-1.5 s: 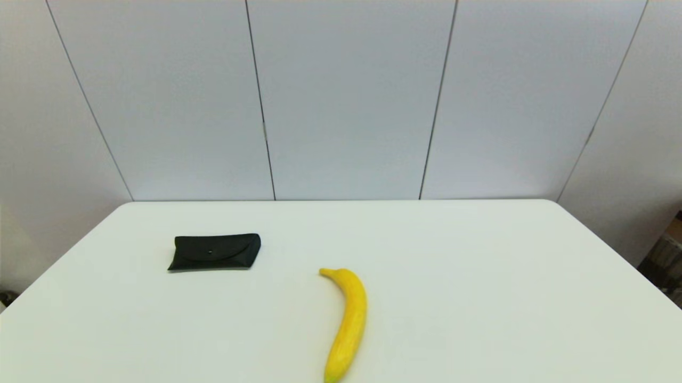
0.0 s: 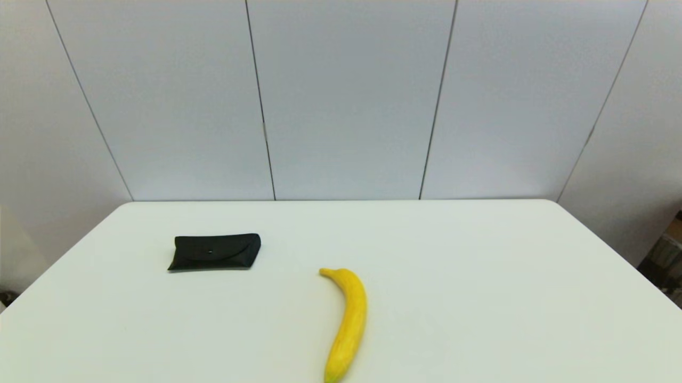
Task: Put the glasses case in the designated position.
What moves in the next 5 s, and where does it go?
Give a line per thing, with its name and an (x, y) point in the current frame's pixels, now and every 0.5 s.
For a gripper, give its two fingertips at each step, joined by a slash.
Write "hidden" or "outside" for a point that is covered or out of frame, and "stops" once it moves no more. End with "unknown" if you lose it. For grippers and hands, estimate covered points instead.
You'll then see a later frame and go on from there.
robot's left gripper: outside outside outside/(31, 372) outside/(61, 249) (111, 167)/(173, 182) (173, 193)/(220, 206) (177, 219)/(221, 229) (186, 191)/(222, 205) (210, 185)/(229, 210) (213, 200)/(221, 234) (221, 216)/(220, 254)

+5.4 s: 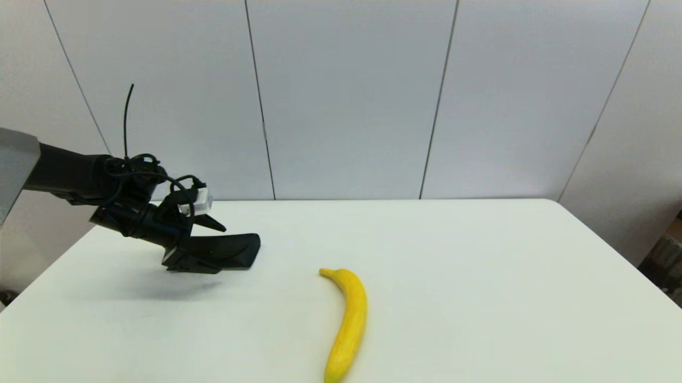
black glasses case: (214, 252) (214, 252) (213, 249) (212, 246) (229, 236) (261, 221) (296, 213) (328, 230) (352, 249) (377, 268) (387, 271)
robot's left gripper: (225, 229)/(220, 268) (228, 230)/(225, 266) (230, 239)/(227, 264) (229, 242)/(228, 258) (230, 220)/(231, 232) (265, 194)/(268, 202) (313, 198)/(317, 206) (357, 213)/(365, 217) (375, 227)/(384, 232) (404, 246)/(415, 253) (416, 259)/(427, 266)

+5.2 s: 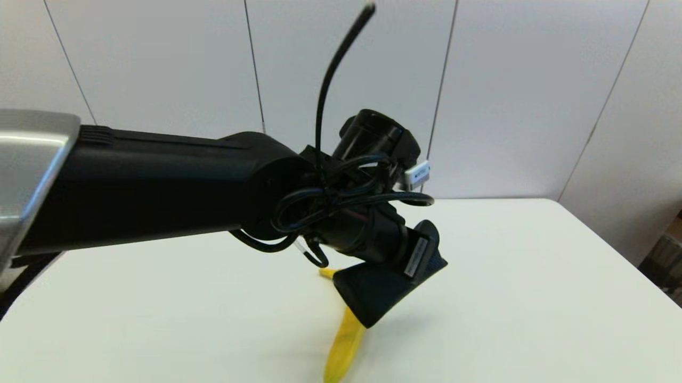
black glasses case: (390, 272) (384, 264) (394, 271) (416, 281) (426, 281) (424, 277) (424, 286) (426, 298) stops
robot's left gripper: (416, 251)/(427, 257) (401, 241)/(412, 245) (406, 246)/(417, 249) (443, 259)/(455, 264) (446, 261)/(456, 266) (442, 256)/(453, 260) (436, 252)/(460, 261) (420, 239)/(465, 255) (344, 214)/(388, 229) (234, 195)/(275, 208) (143, 173)/(195, 178)

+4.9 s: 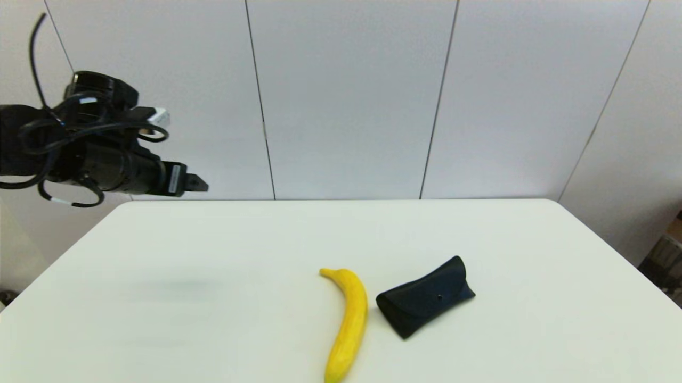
robot's left gripper: (162, 180)/(211, 187) (106, 143)/(165, 147) (46, 102)/(120, 105) outside/(67, 94) outside/(22, 142) outside outside outside outside outside outside

